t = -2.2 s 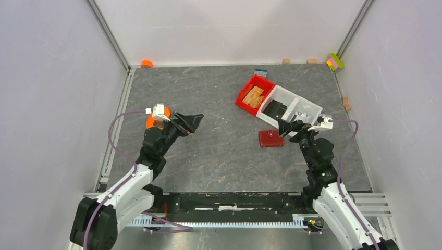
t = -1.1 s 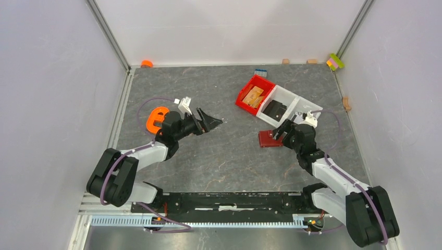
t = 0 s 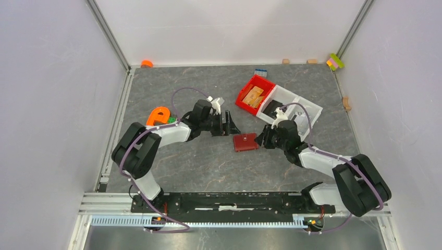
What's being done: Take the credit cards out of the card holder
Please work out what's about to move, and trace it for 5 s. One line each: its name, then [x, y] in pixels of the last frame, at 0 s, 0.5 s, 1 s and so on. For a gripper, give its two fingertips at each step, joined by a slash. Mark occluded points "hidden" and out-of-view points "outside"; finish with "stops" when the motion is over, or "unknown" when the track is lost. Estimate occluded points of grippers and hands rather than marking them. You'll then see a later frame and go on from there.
red card holder: [246, 142] [246, 142] [245, 142] [240, 141] [239, 140] stops
robot's left gripper: [229, 134]/[240, 133] [230, 141]/[237, 141] [236, 142]/[237, 142] [231, 135]/[231, 135] [223, 134]/[229, 136] [224, 145]/[224, 145] [227, 141]/[227, 141] [223, 138]/[225, 138] [211, 131]/[226, 132] [221, 139]/[232, 140] [228, 140]/[229, 140]
robot's right gripper: [255, 139]/[258, 139] [258, 137]/[264, 137] [253, 141]/[256, 141] [243, 144]/[251, 143] [250, 134]/[260, 131] [250, 131]/[255, 130] [246, 141]/[249, 140] [242, 137]/[251, 134] [241, 136]/[258, 130] [235, 140]/[249, 135] [238, 138]/[245, 136]

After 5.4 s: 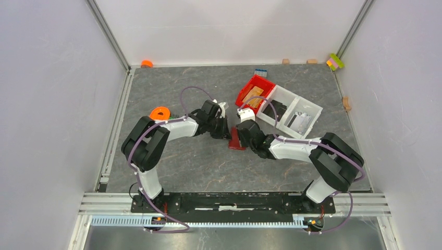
robot's right gripper: [242, 136]/[247, 134] [246, 134]/[255, 131] [236, 137]/[247, 132] [240, 134]/[242, 133] [246, 133]/[246, 133] [237, 138]/[251, 133] [243, 135]/[247, 134] [251, 135]/[253, 135] [253, 136]/[260, 135] [256, 135]/[262, 135] [255, 138]/[255, 138]

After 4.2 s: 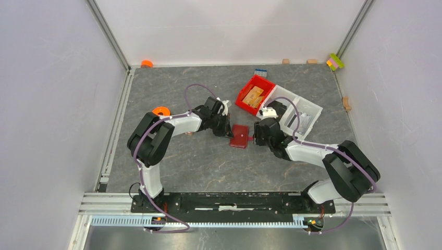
robot's left gripper: [233, 137]/[233, 137] [233, 137]/[233, 137] [227, 139]/[235, 140] [225, 138]/[239, 141] [227, 135]/[241, 140] [227, 137]/[237, 140] [227, 135]/[236, 137] [229, 134]/[229, 134] [224, 132]/[224, 132] [221, 137]/[223, 137] [220, 138]/[225, 139]
robot's right gripper: [255, 136]/[260, 135] [254, 138]/[259, 138] [253, 136]/[253, 136] [248, 135]/[248, 135] [244, 136]/[244, 136] [244, 134]/[244, 134] [245, 135]/[245, 135] [248, 134]/[248, 134] [259, 133]/[261, 133] [254, 135]/[261, 134] [252, 136]/[259, 135]

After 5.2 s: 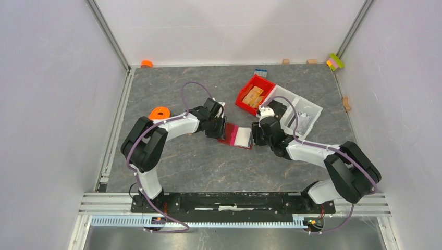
red card holder: [235, 135] [240, 135] [244, 136] [245, 136] stops
robot's left gripper: [220, 138]/[225, 139] [223, 140]/[228, 141] [228, 142]/[233, 143] [229, 143]/[234, 144] [230, 143]/[235, 145] [229, 143]/[235, 144] [229, 141]/[235, 141] [230, 140]/[240, 141] [233, 140]/[241, 141] [236, 140]/[236, 140] [233, 138]/[233, 138]
robot's right gripper: [252, 137]/[259, 136] [249, 138]/[257, 136] [244, 135]/[252, 132] [240, 136]/[247, 133] [238, 137]/[242, 135] [238, 141]/[241, 139] [240, 138]/[244, 136] [248, 135]/[250, 135] [247, 139]/[248, 139] [246, 140]/[246, 140] [248, 132]/[252, 131]

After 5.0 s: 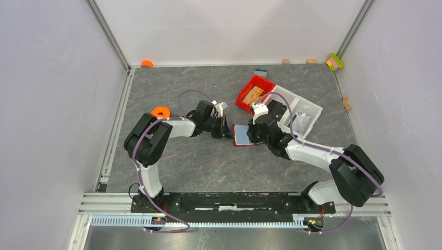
robot's right gripper: [248, 132]/[250, 132] [252, 133]/[262, 132] [252, 136]/[258, 135] [250, 136]/[254, 135] [247, 137]/[252, 136] [243, 138]/[251, 135] [238, 139]/[250, 134] [244, 134]/[253, 131] [248, 136]/[253, 134] [248, 137]/[250, 137] [247, 137]/[249, 137]

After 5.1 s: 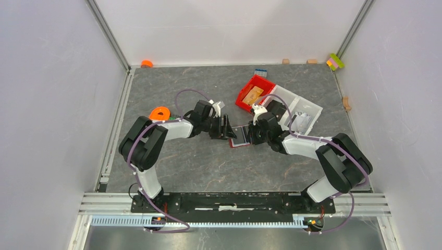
red card holder: [244, 135] [246, 135] [248, 134] [249, 134] [248, 135] [247, 133] [247, 130] [252, 128] stops
robot's left gripper: [227, 138]/[235, 137] [228, 137]/[236, 134] [236, 137]/[238, 136] [237, 135]/[240, 133] [237, 137]/[237, 137] [236, 135]/[236, 135] [236, 133]/[236, 133] [240, 131]/[240, 131] stops
robot's right gripper: [247, 137]/[249, 137] [247, 137]/[249, 137] [247, 138]/[249, 137] [247, 138]/[248, 138] [246, 139]/[247, 139] [251, 135]/[253, 134] [250, 134]/[253, 133] [252, 131]/[254, 130] [253, 130]/[254, 129] [250, 132]/[251, 130] [249, 131]/[250, 130]

